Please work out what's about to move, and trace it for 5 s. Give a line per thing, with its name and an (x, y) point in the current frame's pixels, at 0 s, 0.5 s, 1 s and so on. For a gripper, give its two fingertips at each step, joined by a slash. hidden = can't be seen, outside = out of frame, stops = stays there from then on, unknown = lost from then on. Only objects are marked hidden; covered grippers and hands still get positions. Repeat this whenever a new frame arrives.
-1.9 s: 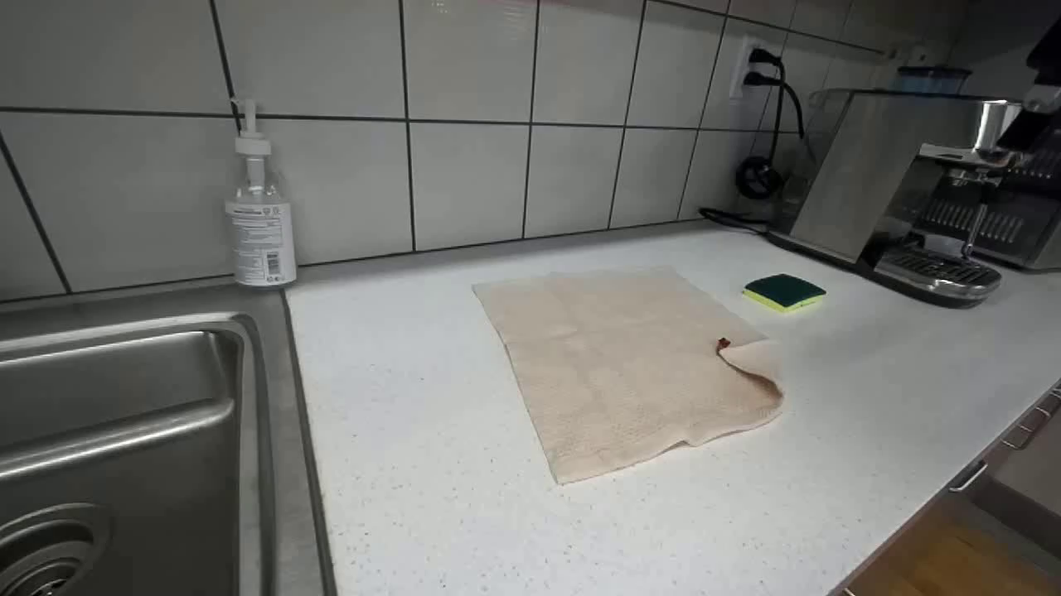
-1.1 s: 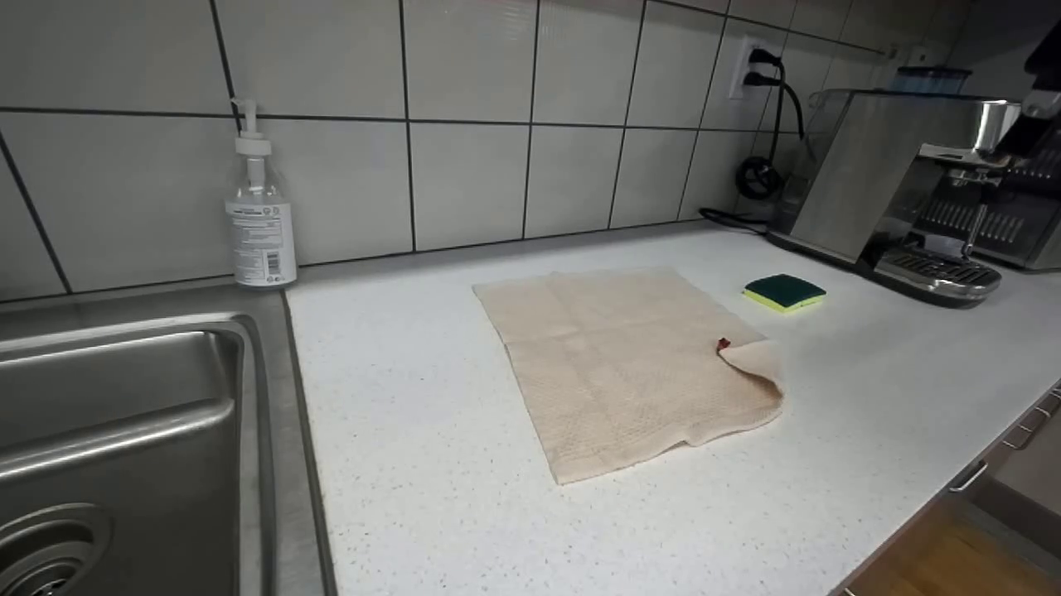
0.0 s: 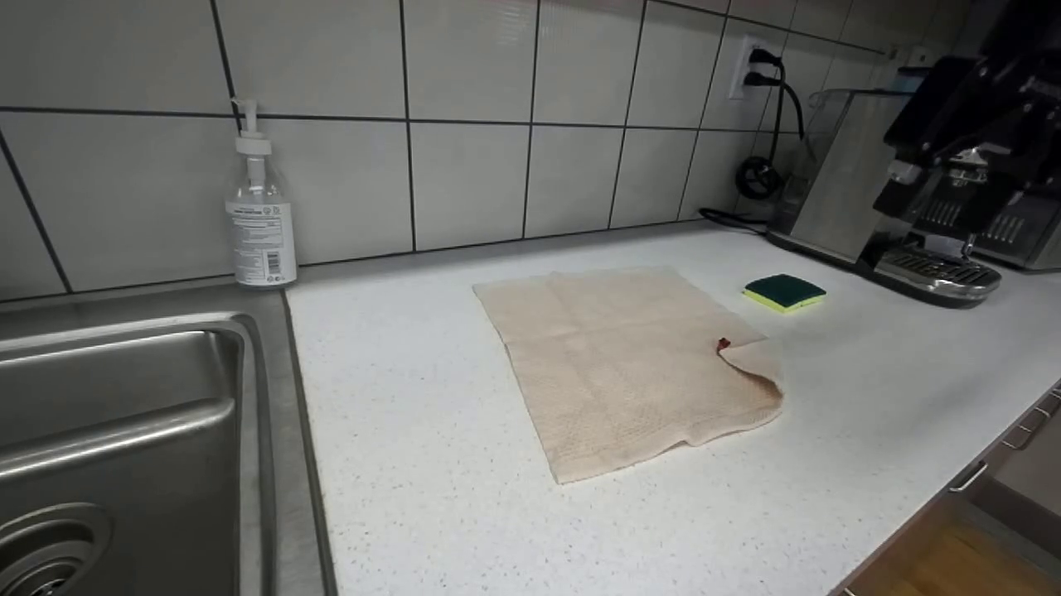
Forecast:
gripper: (961, 227)/(892, 215) (934, 266)/(857, 260) (903, 296)/(829, 297) (876, 321)/(803, 329) (849, 343)/(775, 353) (825, 358)/(751, 369) (815, 367)/(741, 377) (813, 365)/(739, 375) (811, 364)/(738, 373) (799, 370)/(746, 377) (770, 375)/(759, 376)

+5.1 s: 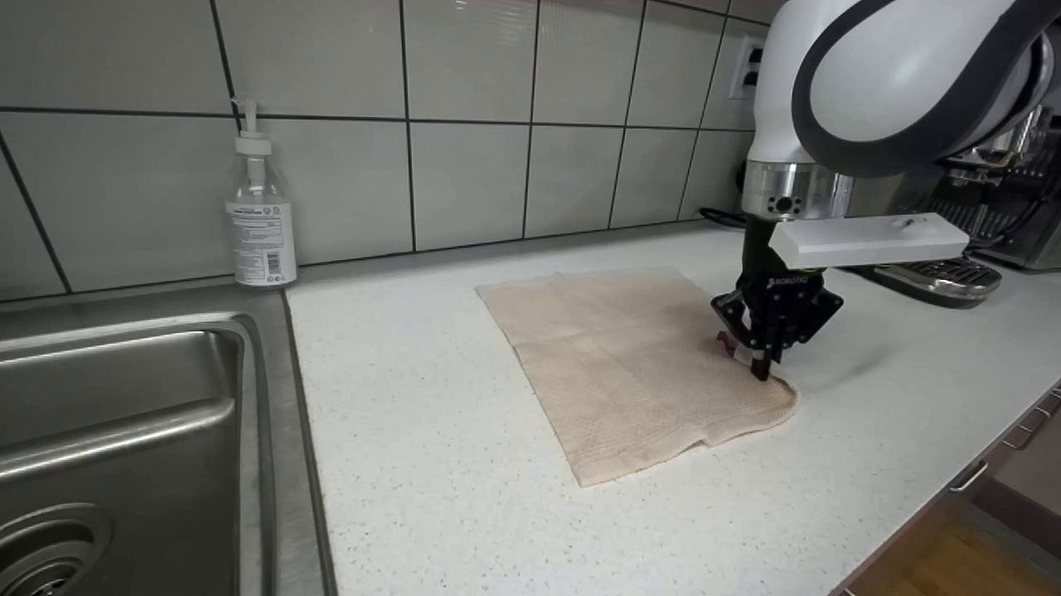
beige cloth towel: (633, 368) (633, 368) (631, 368) (626, 367) (618, 364) (608, 362) (597, 359) (588, 356) (580, 352) (575, 348) (568, 343)
gripper: (767, 375)/(761, 376) (765, 376)/(761, 376) (758, 356)/(754, 357) (736, 333)/(732, 333) (710, 301)/(706, 301) (684, 291)/(680, 291) (655, 286)/(651, 287) (625, 284)/(621, 284) (601, 285)/(598, 286) (583, 284)/(580, 285) (569, 289)/(566, 290)

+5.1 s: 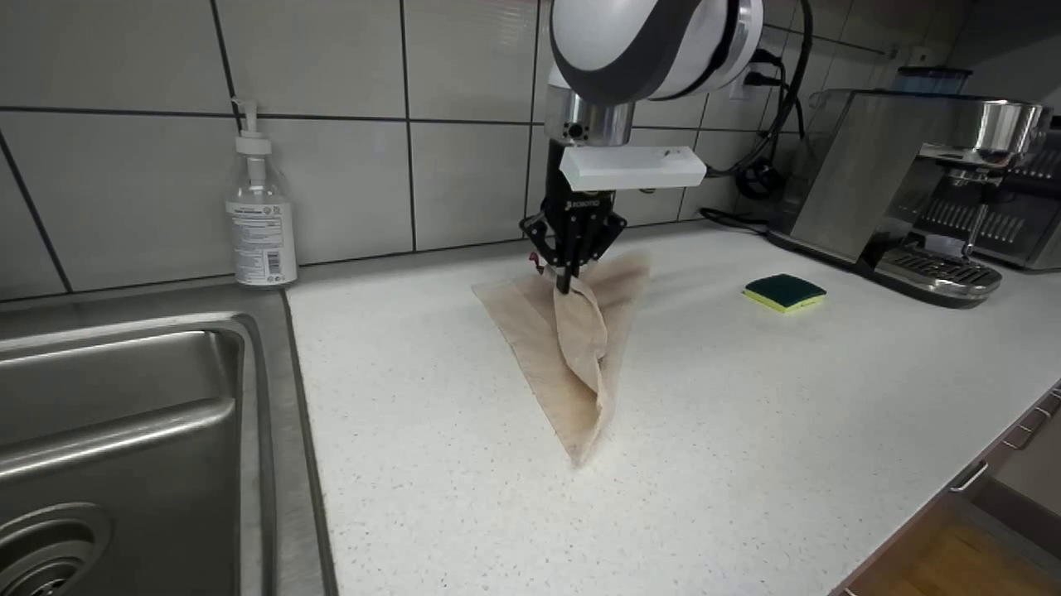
gripper: (567, 289)/(564, 290) (554, 294)/(550, 294) (548, 300)/(545, 300) (554, 296)/(530, 302) (565, 284)/(509, 297) (565, 283)/(507, 296) (565, 283)/(508, 297) (566, 287)/(508, 301) (556, 290)/(497, 302) (545, 289)/(484, 298) (533, 289)/(472, 297)

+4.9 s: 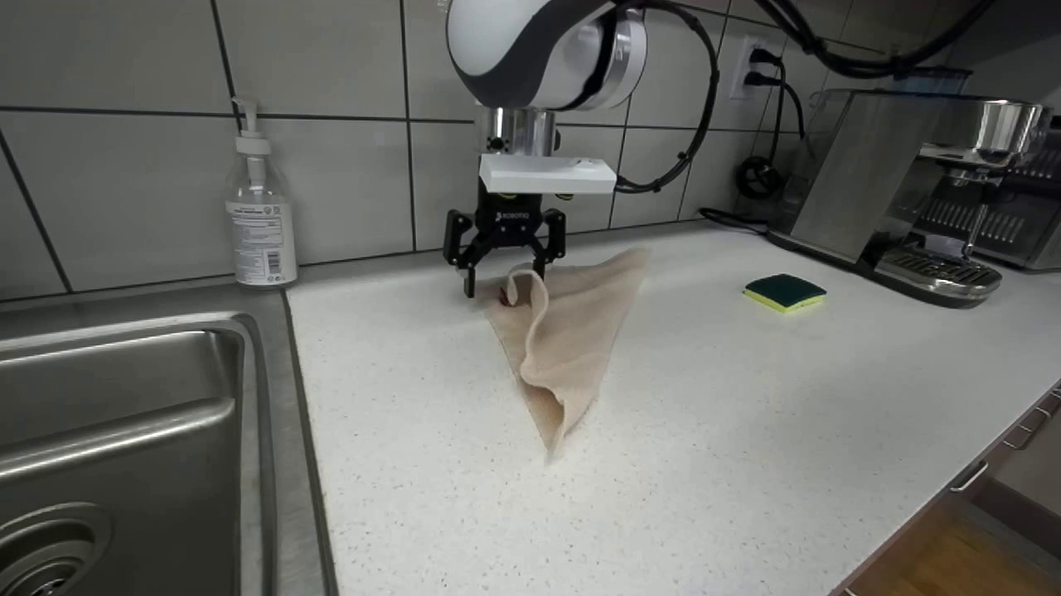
gripper: (533, 288)/(473, 296) (530, 289)/(469, 297) (534, 282)/(474, 287) (539, 272)/(479, 274) (537, 264)/(477, 265) (554, 259)/(496, 257) (576, 256)/(520, 254) (592, 255)/(537, 253) (610, 262)/(555, 260) (622, 261)/(568, 257) (637, 259)/(584, 254)

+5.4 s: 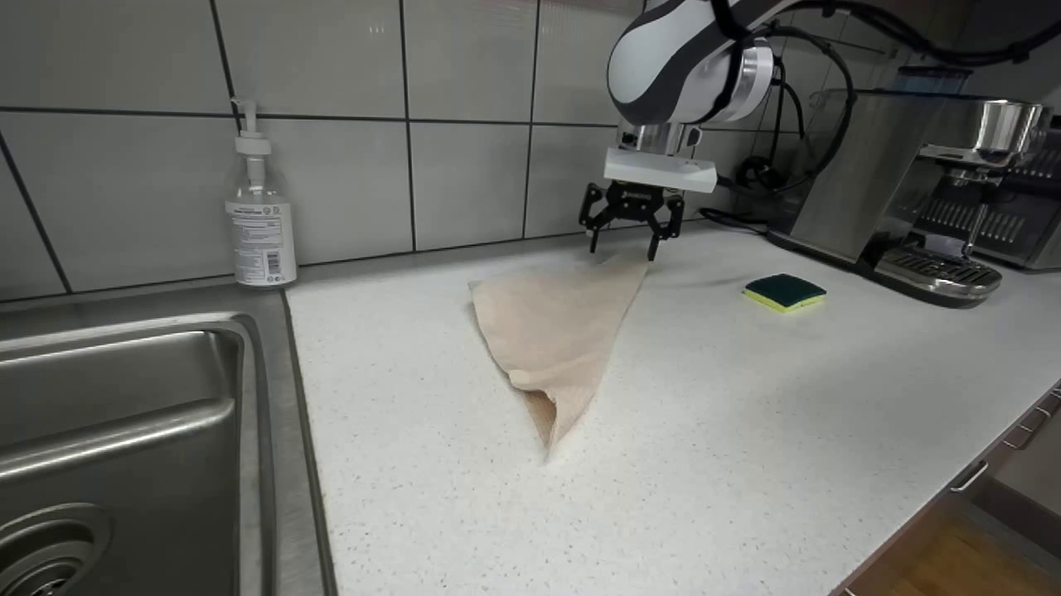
gripper: (648, 258)/(595, 253) (662, 260)/(609, 254) (671, 264)/(618, 258) (674, 266)/(621, 259) (672, 263)/(620, 256) (668, 265)/(616, 258) (655, 266)/(620, 261) (638, 263)/(633, 263) (632, 259)/(630, 259) (624, 248)/(622, 248) (619, 238)/(617, 238)

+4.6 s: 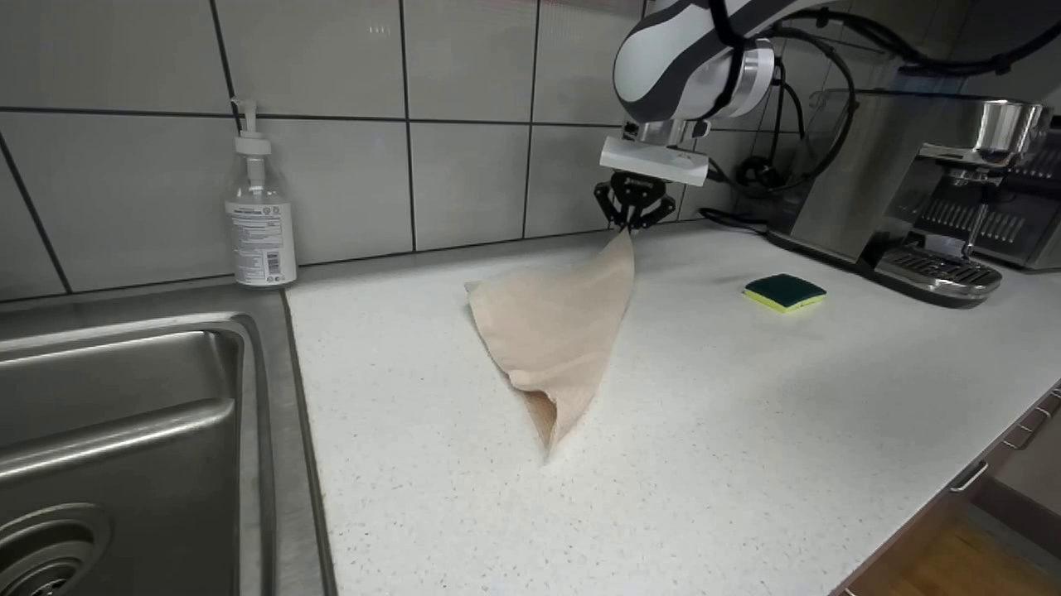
gripper: (623, 246)/(621, 246) (618, 237)/(616, 237) (613, 234)/(611, 233) (614, 235)/(611, 234) (616, 239)/(614, 238) (613, 247)/(611, 247) (610, 250)/(608, 249) (591, 254)/(588, 253) (579, 256)/(576, 255) (573, 257)/(570, 257) (562, 257)/(559, 257)

